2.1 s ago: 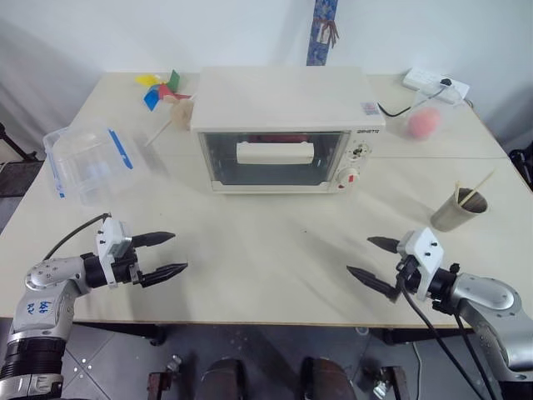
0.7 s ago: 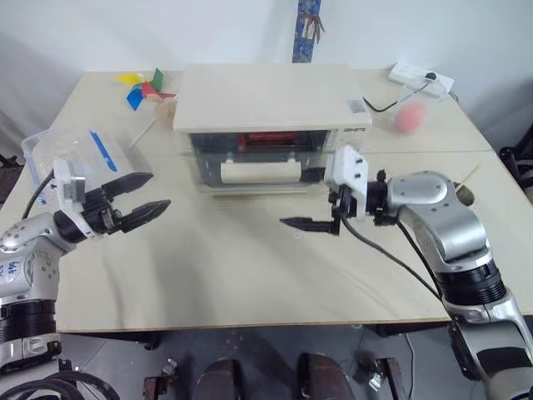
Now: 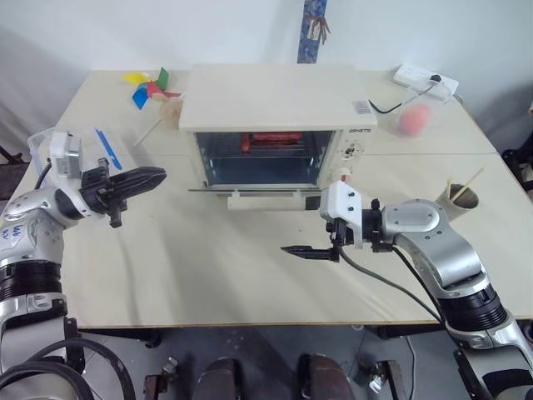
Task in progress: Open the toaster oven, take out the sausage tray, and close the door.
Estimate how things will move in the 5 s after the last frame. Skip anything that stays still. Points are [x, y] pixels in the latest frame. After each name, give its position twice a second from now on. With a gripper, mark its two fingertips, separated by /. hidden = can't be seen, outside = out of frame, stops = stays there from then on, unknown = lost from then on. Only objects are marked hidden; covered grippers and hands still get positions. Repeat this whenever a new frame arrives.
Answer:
glass toaster oven door with white handle: [263, 193] [262, 198] [276, 206] [277, 204] [279, 213] [279, 220] [275, 225] [271, 225] [266, 226] stops
metal tray with two sausages: [264, 140] [263, 140] [272, 143] [267, 142] [270, 142] [271, 141] [269, 141] [265, 140] [258, 140] [256, 142] [256, 150]
left gripper: [165, 171]/[167, 175] [206, 182]/[207, 186] [216, 195]/[216, 198] [226, 193]/[226, 196] [235, 203]/[236, 206] [239, 216]/[239, 219] [238, 225]/[239, 229] [223, 205]/[232, 222] [217, 185]/[230, 206] [219, 162]/[232, 182] [221, 151]/[233, 168]
right gripper: [287, 203]/[281, 248] [286, 209]/[277, 252] [301, 219]/[291, 262] [300, 215]/[284, 250] [317, 231]/[309, 266] [351, 236]/[345, 275] [320, 174]/[307, 211] [278, 160]/[269, 181] [268, 155]/[263, 169] [263, 157]/[262, 167] [264, 165]/[264, 169]

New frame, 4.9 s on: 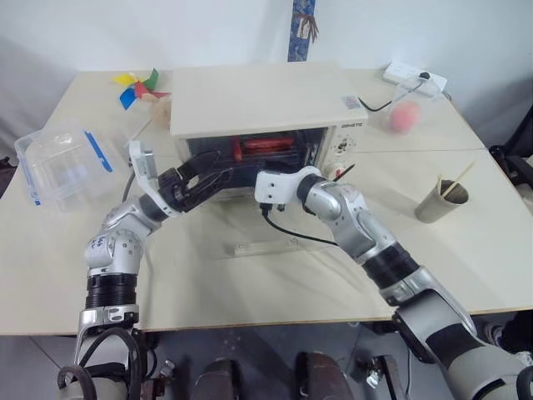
metal tray with two sausages: [256, 148] [258, 159] [260, 169] [260, 162] [259, 161] [259, 163] [261, 175] [264, 183] [262, 186] [249, 204] [249, 215]
left gripper: [221, 152]/[233, 169] [222, 148]/[234, 163] [215, 145]/[227, 162] [212, 144]/[225, 161] [212, 143]/[225, 160] [212, 143]/[225, 159] [209, 147]/[222, 163] [196, 167]/[207, 178] [200, 196]/[197, 201] [208, 198]/[206, 207] [217, 214]/[215, 219]
right gripper: [263, 162]/[263, 166] [268, 177]/[268, 180] [274, 188]/[274, 191] [274, 181]/[274, 184] [279, 173]/[277, 185] [276, 178]/[276, 183] [279, 192]/[280, 197] [285, 199]/[285, 202] [286, 202]/[286, 205] [275, 217]/[275, 221] [274, 223]/[276, 232]

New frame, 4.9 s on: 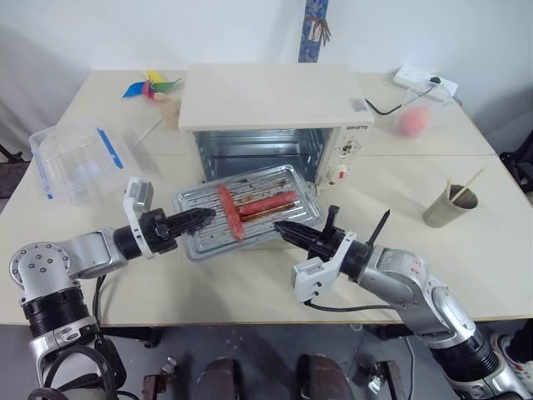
glass toaster oven door with white handle: [264, 223] [264, 223] [265, 223] [267, 222] [263, 222] [261, 221] [262, 219] [260, 172] [263, 157] [271, 157] [275, 156]
metal tray with two sausages: [248, 212] [250, 227] [246, 225] [219, 230] [180, 244] [139, 253] [102, 259] [111, 263] [161, 264] [226, 248] [264, 245]
left gripper: [216, 212]/[214, 217] [222, 225]/[219, 229] [218, 226]/[216, 230] [196, 235]/[195, 239] [160, 252]/[161, 257] [121, 265]/[123, 270] [83, 275]/[86, 280] [90, 277]/[93, 283] [139, 269]/[140, 274] [199, 246]/[197, 251] [237, 237]/[234, 244]
right gripper: [274, 223]/[275, 227] [276, 221]/[283, 252] [305, 226]/[309, 265] [329, 229]/[330, 248] [323, 228]/[323, 231] [308, 229]/[308, 232] [306, 231]/[306, 234] [308, 182]/[308, 184] [308, 159]/[308, 167] [326, 205]/[325, 232] [354, 212]/[350, 253]

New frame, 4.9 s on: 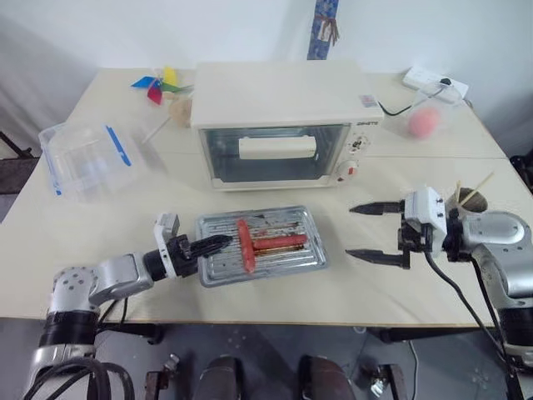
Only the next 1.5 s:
metal tray with two sausages: [261, 245] [275, 246] stops
left gripper: [233, 238]/[231, 243] [251, 231]/[245, 247] [223, 217]/[213, 233] [181, 206]/[195, 235]
right gripper: [349, 210]/[346, 251] [372, 222]/[369, 261] [378, 223]/[376, 262] [375, 220]/[376, 259]

